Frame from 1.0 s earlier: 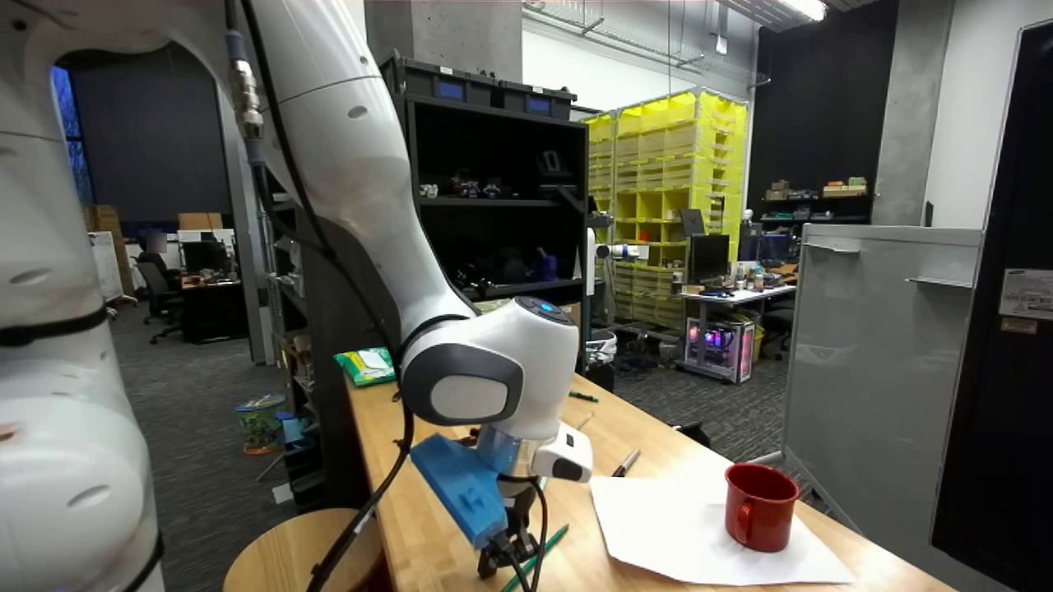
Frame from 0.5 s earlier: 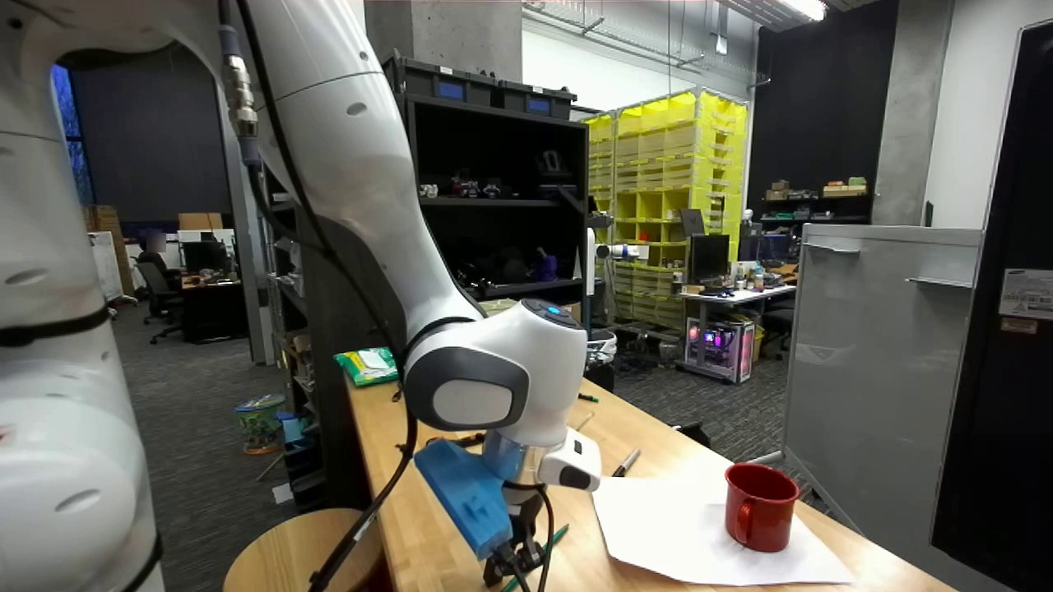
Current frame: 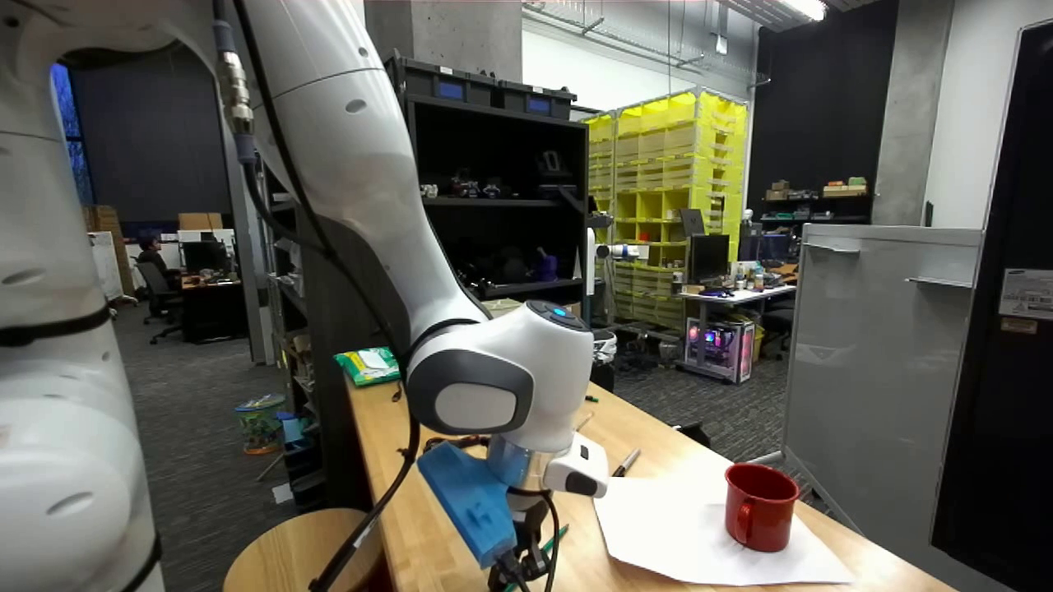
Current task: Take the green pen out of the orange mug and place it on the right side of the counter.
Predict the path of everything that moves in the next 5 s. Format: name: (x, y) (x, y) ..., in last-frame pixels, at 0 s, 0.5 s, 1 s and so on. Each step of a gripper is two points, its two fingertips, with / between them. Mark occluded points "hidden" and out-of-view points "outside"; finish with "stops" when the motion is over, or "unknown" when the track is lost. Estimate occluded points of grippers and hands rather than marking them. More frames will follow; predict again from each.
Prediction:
green pen: (536, 559) (546, 565) (564, 574) (601, 581) (637, 589) (660, 590) stops
gripper: (498, 588)/(498, 588) outside outside outside outside outside (614, 588)/(613, 587) (641, 540)/(612, 527) (589, 455)/(541, 438) (524, 397)/(487, 375) (524, 380)/(488, 359)

